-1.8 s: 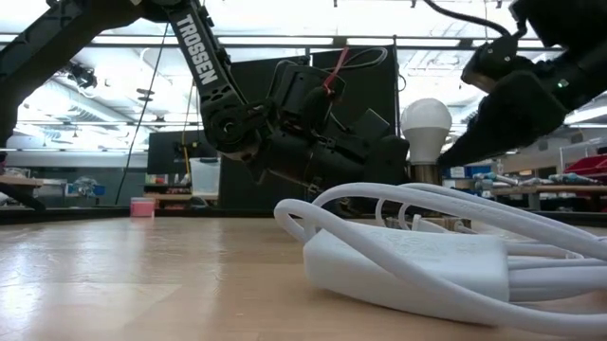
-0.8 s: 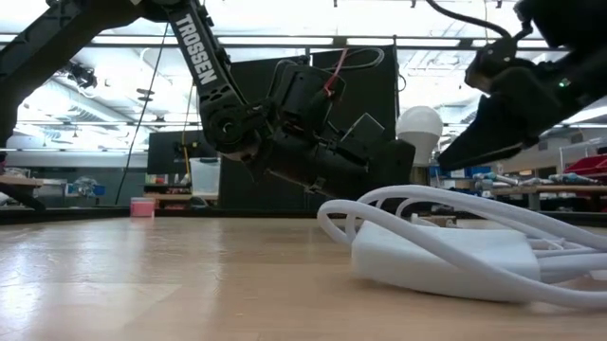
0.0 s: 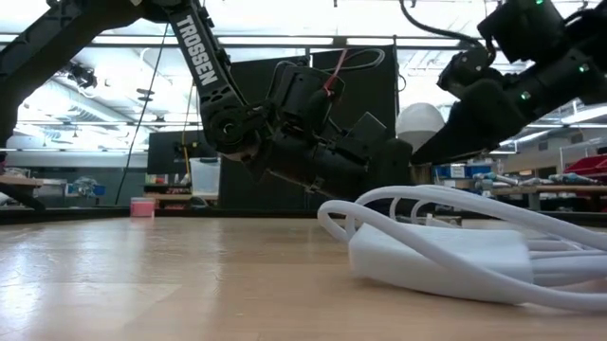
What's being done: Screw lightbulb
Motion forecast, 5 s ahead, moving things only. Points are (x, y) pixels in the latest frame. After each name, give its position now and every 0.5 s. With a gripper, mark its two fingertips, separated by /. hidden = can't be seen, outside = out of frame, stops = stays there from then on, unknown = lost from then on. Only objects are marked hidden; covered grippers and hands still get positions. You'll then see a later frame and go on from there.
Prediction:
white light bulb: (420, 134) (430, 125) (433, 115) (433, 110) (433, 108) (432, 109) (437, 114) (432, 113) (429, 122) (422, 129) (407, 131)
metal lamp base with socket: (416, 203) (428, 202) (433, 200) (434, 199) (435, 199) (436, 199) (437, 200) (436, 200) (431, 201) (421, 203) (407, 203)
white power cord with switch and plug: (470, 250) (437, 266) (357, 279) (310, 285) (300, 288) (289, 289) (280, 289) (280, 281) (337, 273) (411, 256) (446, 247)
robot's left gripper: (415, 213)/(433, 210) (432, 216)/(444, 212) (443, 215)/(443, 206) (445, 212)/(444, 203) (445, 211)/(442, 200) (443, 214)/(443, 205) (440, 216)/(442, 209) (436, 219)/(442, 214) (429, 220)/(439, 217) (411, 214)/(429, 213) (397, 207)/(418, 206)
robot's right gripper: (412, 163)/(410, 166) (446, 169)/(425, 178) (462, 136)/(425, 148) (462, 149)/(424, 162) (445, 125)/(404, 140) (429, 125)/(393, 139) (424, 131)/(392, 144) (416, 143)/(399, 150) (411, 159)/(401, 164) (401, 170)/(399, 173) (384, 174)/(386, 175)

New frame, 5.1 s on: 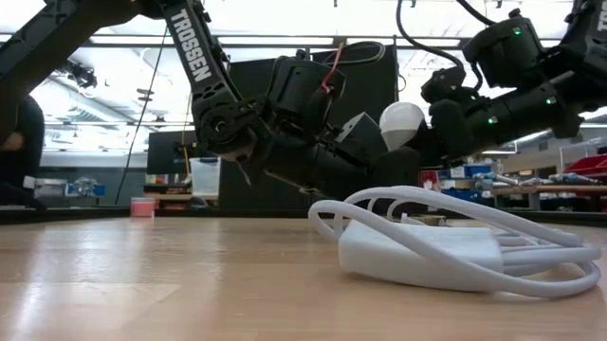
white light bulb: (403, 132) (402, 132) (403, 133) (401, 133) (405, 135) (408, 136) (413, 135) (418, 132) (416, 130) stops
metal lamp base with socket: (404, 203) (404, 203) (404, 203) (405, 203) (412, 202) (419, 202) (424, 202) stops
white power cord with switch and plug: (451, 245) (451, 245) (451, 245) (452, 246) (455, 248) (458, 250) (455, 253) (443, 258) stops
robot's left gripper: (397, 207)/(418, 207) (398, 207)/(419, 206) (400, 208)/(421, 208) (401, 208)/(422, 208) (404, 210)/(425, 210) (419, 214)/(434, 212) (422, 214)/(436, 213) (429, 217)/(440, 216) (428, 220)/(439, 219) stops
robot's right gripper: (382, 173)/(384, 174) (384, 174)/(386, 177) (398, 162)/(400, 168) (395, 156)/(397, 162) (409, 158)/(410, 166) (424, 139)/(422, 144) (443, 146)/(438, 159) (443, 134)/(439, 159) (427, 134)/(421, 157) (428, 142)/(422, 163) (431, 137)/(423, 157)

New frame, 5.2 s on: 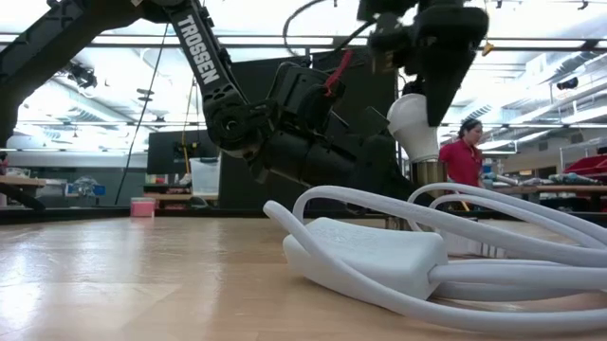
white light bulb: (414, 127) (404, 129) (393, 131) (377, 131) (357, 130) (337, 129) (329, 138) (332, 127) (339, 115) (345, 104) (346, 109)
metal lamp base with socket: (429, 202) (414, 202) (400, 202) (386, 201) (372, 200) (358, 199) stops
white power cord with switch and plug: (440, 260) (435, 261) (429, 263) (423, 264) (417, 265) (411, 266) stops
robot's left gripper: (427, 223)/(438, 221) (423, 233)/(432, 232) (398, 226)/(407, 226) (378, 226)/(386, 225) (359, 221)/(365, 217) (359, 222)/(364, 219) (359, 221)/(365, 218) (359, 221)/(365, 218) (359, 221)/(365, 219) (361, 213)/(367, 209) (361, 213)/(367, 209)
robot's right gripper: (438, 122)/(427, 140) (446, 134)/(439, 153) (422, 155)/(423, 169) (388, 153)/(396, 166) (370, 137)/(380, 154) (343, 145)/(353, 163) (325, 142)/(335, 162) (324, 143)/(332, 155) (333, 149)/(338, 155) (343, 136)/(349, 141) (335, 129)/(342, 135)

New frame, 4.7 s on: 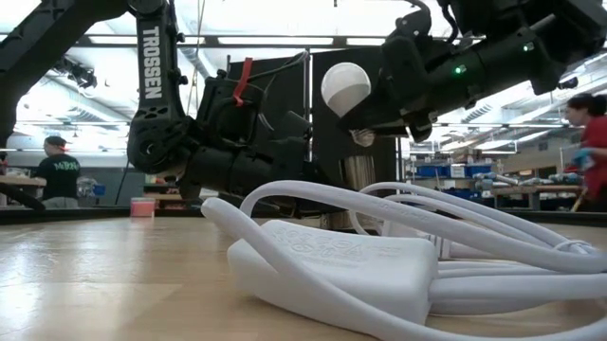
white light bulb: (348, 99) (344, 115) (346, 120) (348, 122) (351, 122) (354, 122) (343, 126) (341, 133) (333, 133) hidden hidden
robot's right gripper: (340, 126)/(347, 132) (332, 145)/(340, 150) (337, 153)/(345, 155) (337, 162)/(348, 166) (343, 158)/(353, 162) (343, 161)/(354, 165) (358, 159)/(369, 166) (366, 166)/(376, 173) (374, 175)/(383, 181) (376, 175)/(384, 181) (382, 129)/(393, 134)

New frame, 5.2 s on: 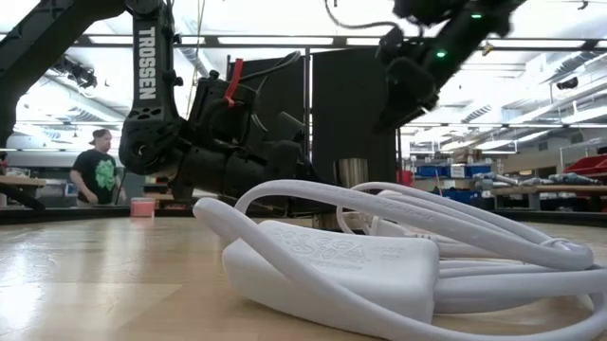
white power cord with switch and plug: (401, 265) (401, 265) (384, 265) (345, 269) (305, 273) (285, 275) stops
robot's left gripper: (352, 216)/(358, 214) (352, 215)/(359, 212) (344, 220)/(353, 218) (343, 220)/(351, 221) (353, 223)/(352, 226) stops
robot's right gripper: (374, 131)/(381, 132) (359, 156)/(375, 159) (331, 168)/(351, 172) (320, 163)/(340, 168) (302, 159)/(321, 164) (298, 173)/(316, 177) (298, 178)/(318, 179) (308, 182)/(334, 184) (332, 201)/(363, 201) (319, 202)/(350, 206) (314, 197)/(339, 198)

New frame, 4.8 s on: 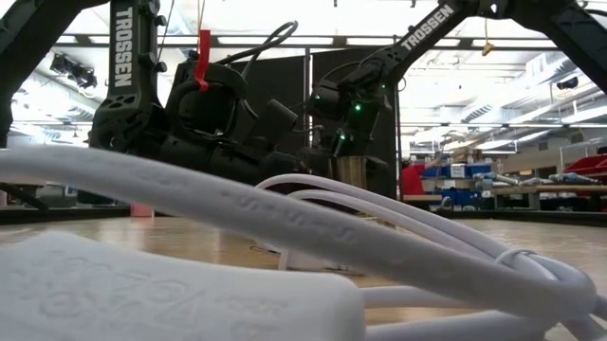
white light bulb: hidden hidden hidden hidden hidden hidden hidden hidden hidden (337, 134) (373, 117)
robot's right gripper: (319, 200)/(347, 201) (314, 196)/(338, 196) (304, 210)/(328, 211) (303, 210)/(318, 210) (316, 205)/(316, 205) (314, 198)/(324, 198) (298, 196)/(316, 198) (299, 211)/(312, 212) (317, 194)/(323, 195) (351, 129)/(357, 130) (385, 125)/(393, 128)

